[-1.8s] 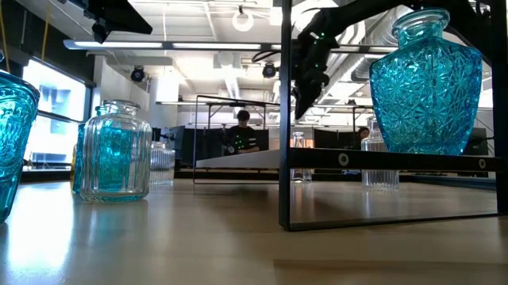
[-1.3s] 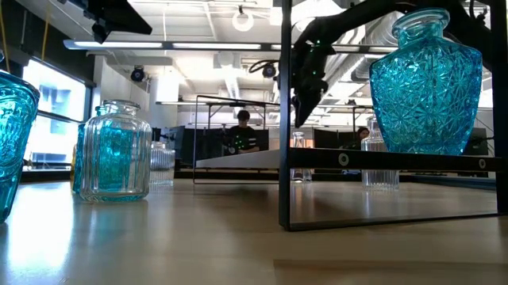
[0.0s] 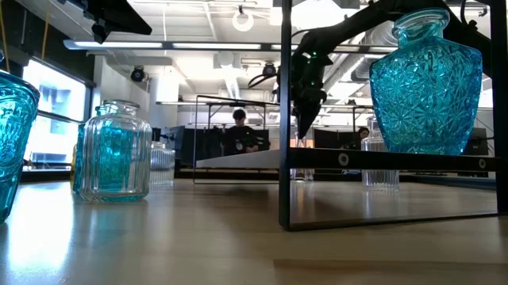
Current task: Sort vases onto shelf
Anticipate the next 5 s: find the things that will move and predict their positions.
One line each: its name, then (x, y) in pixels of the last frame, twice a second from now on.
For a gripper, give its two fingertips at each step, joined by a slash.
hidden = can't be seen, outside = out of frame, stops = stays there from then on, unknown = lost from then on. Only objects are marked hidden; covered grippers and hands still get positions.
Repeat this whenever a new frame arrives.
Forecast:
clear tapered glass vase: (302, 158) (305, 157) (310, 149) (314, 137) (316, 118) (306, 110) (296, 111) (288, 117) (279, 123) stops
robot's right gripper: (301, 138)/(301, 138) (309, 138)/(309, 138) (315, 130)/(315, 130) (320, 111)/(320, 111) (320, 91)/(320, 91) (310, 78)/(310, 78) (296, 87)/(296, 87) (286, 99)/(286, 99) (285, 103)/(285, 103) (284, 107)/(284, 107) (286, 107)/(286, 107)

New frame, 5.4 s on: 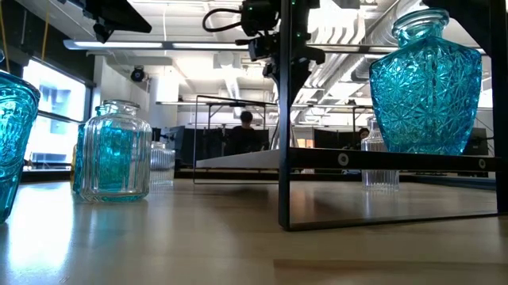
robot's left gripper: (152, 30)/(152, 30) (152, 30)/(152, 30) (152, 30)/(152, 30) (152, 30)/(152, 29) (153, 37)/(153, 37) (157, 45)/(157, 45) (161, 34)/(161, 34) (164, 26)/(164, 26) (175, 33)/(175, 33) (190, 28)/(190, 28) (191, 26)/(191, 25)
robot's right gripper: (288, 108)/(285, 109) (289, 108)/(285, 109) (290, 107)/(286, 107) (279, 73)/(276, 73) (282, 58)/(282, 58) (278, 49)/(278, 49) (299, 15)/(299, 15) outside (350, 52)/(350, 52) (322, 76)/(322, 76) (308, 87)/(308, 87)

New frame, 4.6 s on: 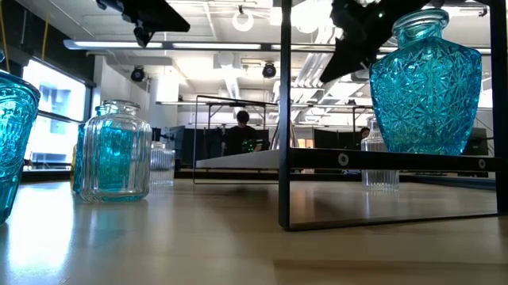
robot's right gripper: (320, 83)/(320, 83) (306, 90)/(306, 90) (297, 97)/(297, 97) (297, 99)/(297, 99) (294, 96)/(294, 96) (294, 97)/(294, 97) (304, 110)/(304, 110) (295, 126)/(295, 126) (292, 126)/(292, 126) (288, 123)/(288, 123) (297, 131)/(297, 131)

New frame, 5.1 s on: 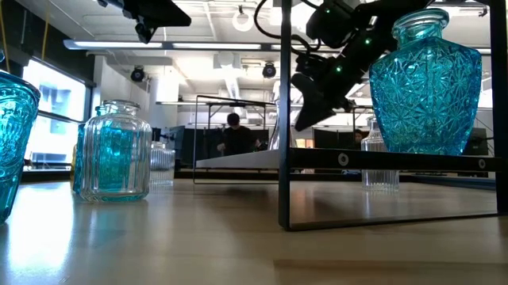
robot's left gripper: (191, 21)/(191, 21) (191, 21)/(191, 21) (192, 20)/(192, 20) (192, 20)/(192, 20) (192, 20)/(192, 20) (192, 20)/(192, 20) (179, 10)/(179, 10) (137, 58)/(137, 58) (111, 95)/(111, 95) (96, 118)/(96, 118) (88, 125)/(89, 127)
robot's right gripper: (296, 130)/(296, 130) (291, 125)/(291, 125) (289, 123)/(289, 123) (287, 121)/(287, 121) (285, 120)/(285, 120) (285, 120)/(285, 120) (290, 105)/(290, 105) (286, 57)/(286, 57) (294, 58)/(294, 58) (303, 58)/(303, 58) (305, 58)/(305, 58)

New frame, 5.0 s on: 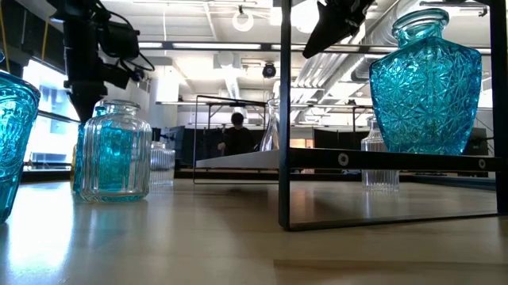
robot's left gripper: (88, 125)/(89, 127) (90, 130)/(92, 132) (98, 135)/(101, 137) (97, 136)/(101, 138) (96, 133)/(100, 135) (94, 133)/(99, 135) (87, 137)/(92, 140) (87, 139)/(92, 142) (89, 143)/(91, 144) (89, 143)/(90, 144) (89, 135)/(90, 135)
robot's right gripper: (305, 58)/(305, 58) (305, 58)/(305, 58) (305, 58)/(305, 58) (305, 58)/(305, 58) (305, 58)/(305, 58) (305, 58)/(305, 58) (305, 57)/(305, 57) (306, 52)/(306, 52) (308, 48)/(308, 48) stops

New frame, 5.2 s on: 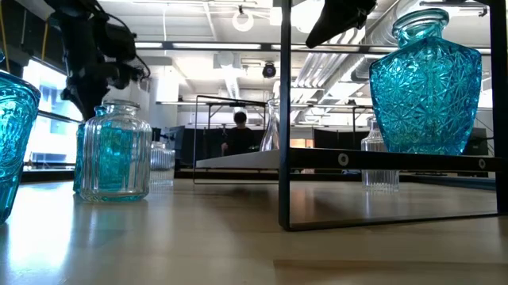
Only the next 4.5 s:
yellow glass vase: hidden (117, 82) (161, 65) (200, 86) (223, 105) (229, 105) (233, 105) (234, 107) (237, 104) (241, 100)
robot's left gripper: (97, 125)/(98, 124) (107, 78)/(108, 77) (156, 38)/(156, 36) (202, 58)/(202, 56) (225, 82)/(225, 79) (227, 80)/(227, 78) (225, 78)/(225, 76) (219, 97)/(219, 95) (232, 77)/(232, 74) (235, 74)/(236, 71)
robot's right gripper: (308, 48)/(308, 48) (308, 48)/(308, 48) (310, 55)/(310, 55) (338, 29)/(338, 29) (345, 23)/(345, 23) (340, 33)/(340, 33) (328, 61)/(328, 61) (331, 52)/(331, 52) (301, 28)/(301, 28) (292, 57)/(292, 57)

